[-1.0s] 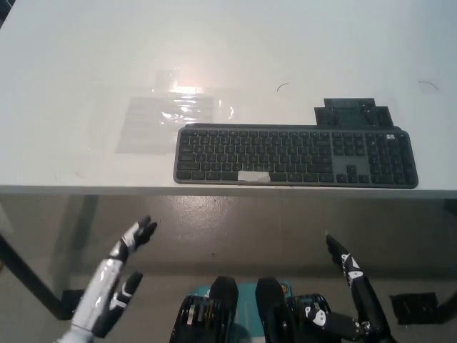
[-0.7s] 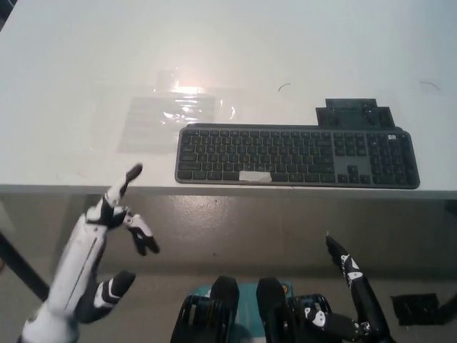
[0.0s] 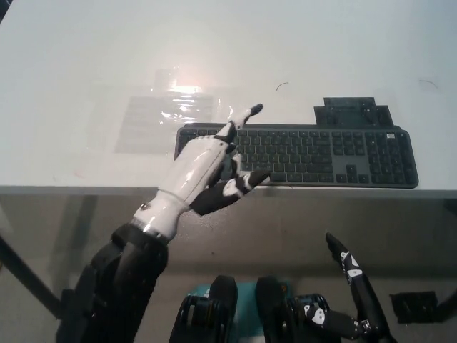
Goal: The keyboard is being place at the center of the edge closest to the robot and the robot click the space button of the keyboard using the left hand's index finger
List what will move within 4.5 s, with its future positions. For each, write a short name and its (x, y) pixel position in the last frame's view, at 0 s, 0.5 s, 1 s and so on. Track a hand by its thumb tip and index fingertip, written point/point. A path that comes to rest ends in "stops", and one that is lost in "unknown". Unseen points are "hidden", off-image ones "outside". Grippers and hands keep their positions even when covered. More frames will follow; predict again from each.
left robot hand: (268, 173)/(261, 106) (289, 177)/(276, 134) (281, 202)/(266, 164) (273, 198)/(257, 164) (274, 196)/(257, 164) (272, 206)/(256, 172) (276, 226)/(261, 182) (278, 228)/(272, 141) (200, 270)/(199, 206) (157, 284)/(164, 243)

